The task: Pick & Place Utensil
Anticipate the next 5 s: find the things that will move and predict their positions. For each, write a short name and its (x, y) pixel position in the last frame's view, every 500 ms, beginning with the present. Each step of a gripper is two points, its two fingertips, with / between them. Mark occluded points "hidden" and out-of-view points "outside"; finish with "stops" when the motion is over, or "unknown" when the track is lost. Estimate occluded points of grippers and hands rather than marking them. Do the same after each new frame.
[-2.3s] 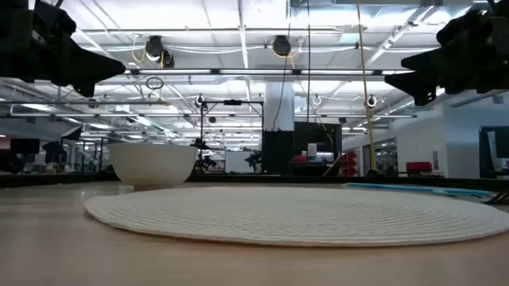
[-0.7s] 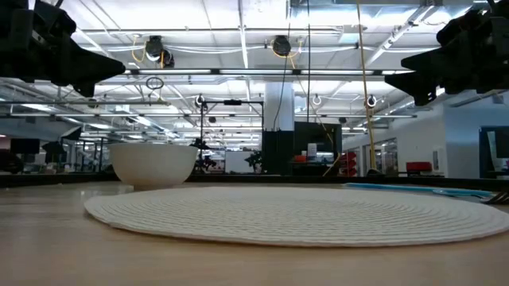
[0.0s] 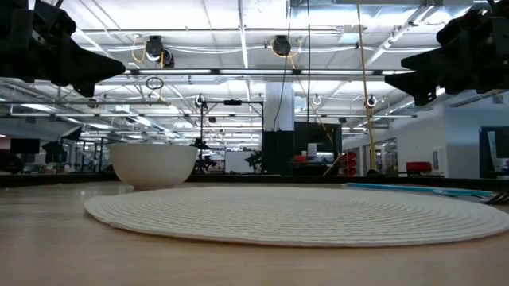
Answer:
robot's left gripper: (124, 69)/(122, 66) (124, 69)/(122, 66) (124, 67)/(122, 64) (126, 66)/(124, 63) (128, 69)/(126, 66) (128, 73)/(128, 70) (117, 11)/(114, 7) (134, 24)/(135, 17) (156, 47)/(162, 44) (153, 86)/(160, 82) (146, 132)/(155, 128)
robot's right gripper: (405, 82)/(389, 95) (405, 82)/(389, 95) (405, 82)/(389, 95) (402, 64)/(387, 79) (399, 60)/(386, 74) (403, 55)/(388, 72) (407, 28)/(390, 49) outside/(380, 16) (356, 12)/(347, 28) (351, 62)/(359, 70) (348, 62)/(354, 70)

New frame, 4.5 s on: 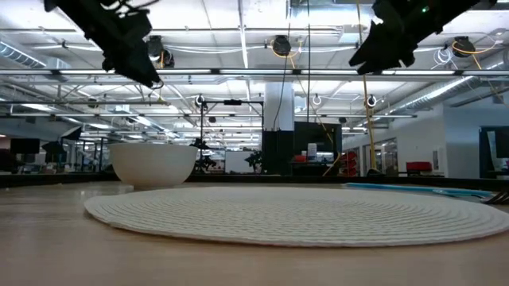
white bowl: (153, 165) (153, 165) (152, 162) (153, 161) (154, 164) (154, 164) (154, 164) (154, 164) (145, 162) (165, 145) (185, 103)
robot's left gripper: (153, 86)/(160, 82) (146, 132)/(155, 128) (146, 149)/(155, 146) (147, 153)/(155, 151) (152, 145)/(159, 141) (146, 146)/(150, 141) (135, 152)/(139, 148) (134, 156)/(137, 153) (138, 155)/(138, 155) (158, 140)/(158, 140) (187, 104)/(187, 104)

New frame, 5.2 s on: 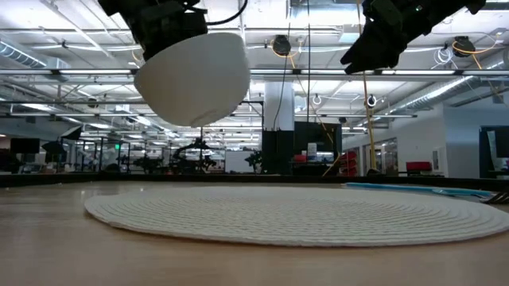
white bowl: (194, 80) (214, 100) (225, 132) (224, 139) (219, 146) (224, 146) (224, 150) (224, 154) stops
robot's left gripper: (194, 96)/(194, 96) (215, 110)/(215, 110) (222, 139)/(222, 139) (222, 140)/(222, 140) (216, 156)/(216, 156) (216, 158)/(216, 156) (225, 128)/(224, 121) (198, 66)/(197, 61) (153, 51)/(153, 46) (135, 81)/(138, 79) (134, 88)/(138, 87)
robot's right gripper: (342, 59)/(346, 68) (343, 61)/(347, 69) (350, 69)/(353, 77) (351, 70)/(354, 78) (351, 71)/(355, 79) (352, 72)/(355, 79) (352, 73)/(356, 80) (359, 76)/(360, 85) (360, 82)/(358, 90) (357, 81)/(359, 90) (376, 108)/(381, 121)

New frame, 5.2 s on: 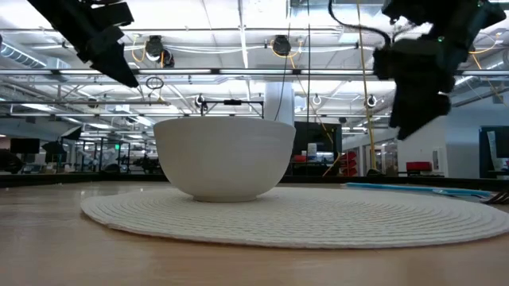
fork with teal handle: (475, 195) (475, 195) (475, 195) (474, 195) (473, 195) (463, 192) (442, 182) (421, 172) (388, 141) (349, 96) (310, 51)
robot's left gripper: (135, 84)/(139, 85) (131, 104)/(135, 106) (128, 109)/(133, 112) (129, 108)/(133, 110) (129, 108)/(133, 110) (129, 108)/(133, 110) (130, 106)/(135, 109) (133, 104)/(138, 106) (137, 99)/(142, 101) (154, 89)/(158, 87) (168, 62)/(169, 57)
robot's right gripper: (396, 124)/(404, 135) (426, 152)/(447, 156) (455, 177)/(484, 177) (464, 196)/(494, 192) (466, 197)/(478, 195) (469, 196)/(473, 196) (465, 195)/(465, 195) (434, 174)/(434, 174) (396, 146)/(396, 146) (344, 102)/(344, 102) (300, 35)/(300, 35)

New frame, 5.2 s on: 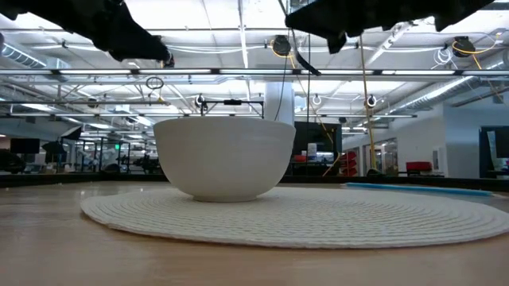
fork with teal handle: (294, 33) (264, 55) (234, 76) (216, 93) (217, 104) (220, 87) (225, 62) (227, 63) (228, 61) (230, 58) (224, 71)
robot's left gripper: (168, 55)/(166, 50) (162, 44)/(160, 38) (159, 41)/(158, 36) (159, 42)/(158, 37) (159, 41)/(158, 36) (162, 31)/(157, 22) (212, 31)/(209, 16) (228, 42)/(226, 25) (228, 31)/(228, 29) stops
robot's right gripper: (290, 23)/(290, 23) (257, 27)/(257, 27) (234, 62)/(234, 62) (229, 101)/(229, 101) (231, 113)/(231, 113) (228, 80)/(228, 81) (234, 62)/(234, 62) (236, 65)/(236, 65) (237, 67)/(237, 67) (236, 66)/(237, 67) (252, 39)/(255, 51)

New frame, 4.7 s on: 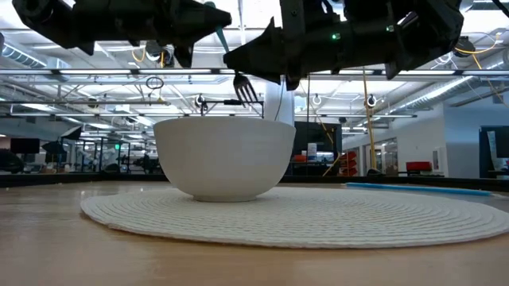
fork with teal handle: (231, 56) (221, 78) (227, 102) (227, 123) (226, 136) (226, 139) (227, 136) hidden hidden hidden hidden
robot's left gripper: (228, 17)/(228, 17) (228, 41)/(228, 41) (236, 69)/(236, 68) (240, 90)/(240, 89) (237, 103)/(237, 103) (237, 107)/(237, 103) (240, 105)/(240, 99) (241, 102)/(241, 96) (230, 76)/(229, 71) (217, 72)/(214, 67) (216, 73)/(214, 68)
robot's right gripper: (235, 63)/(237, 67) (278, 15)/(277, 31) outside/(355, 13) outside/(373, 16) (390, 13)/(376, 30) (390, 13)/(376, 30) (393, 36)/(380, 51) (393, 35)/(380, 52) (413, 86)/(410, 107) (459, 141)/(471, 162) (492, 127)/outside

